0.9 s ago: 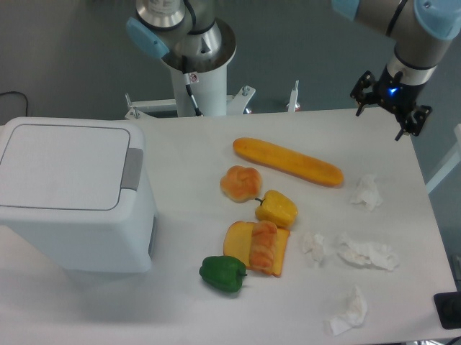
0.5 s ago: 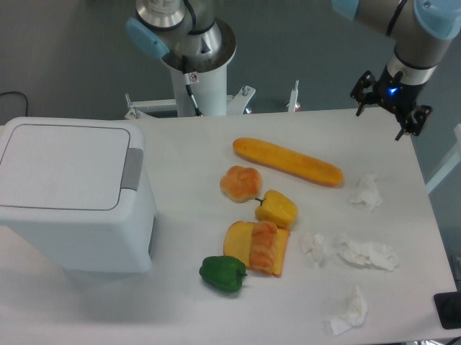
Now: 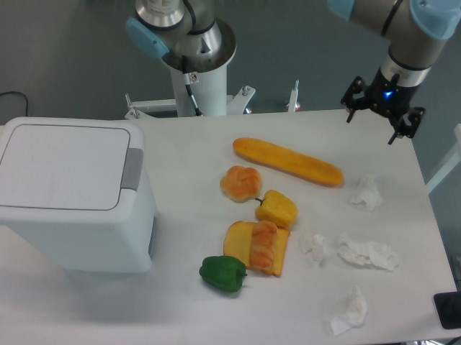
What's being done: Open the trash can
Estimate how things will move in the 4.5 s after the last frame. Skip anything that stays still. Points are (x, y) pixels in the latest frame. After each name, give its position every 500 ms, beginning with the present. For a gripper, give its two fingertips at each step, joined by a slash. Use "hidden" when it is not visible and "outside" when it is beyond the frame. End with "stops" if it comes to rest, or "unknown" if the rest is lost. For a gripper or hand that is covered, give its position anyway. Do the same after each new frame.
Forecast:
gripper: (392, 143)/(354, 122) (378, 140)/(333, 125) (327, 158)/(280, 147) (274, 161)/(226, 154) (234, 160)/(187, 152) (206, 169)/(156, 161) (195, 179)/(146, 171) (192, 180)/(143, 173) stops

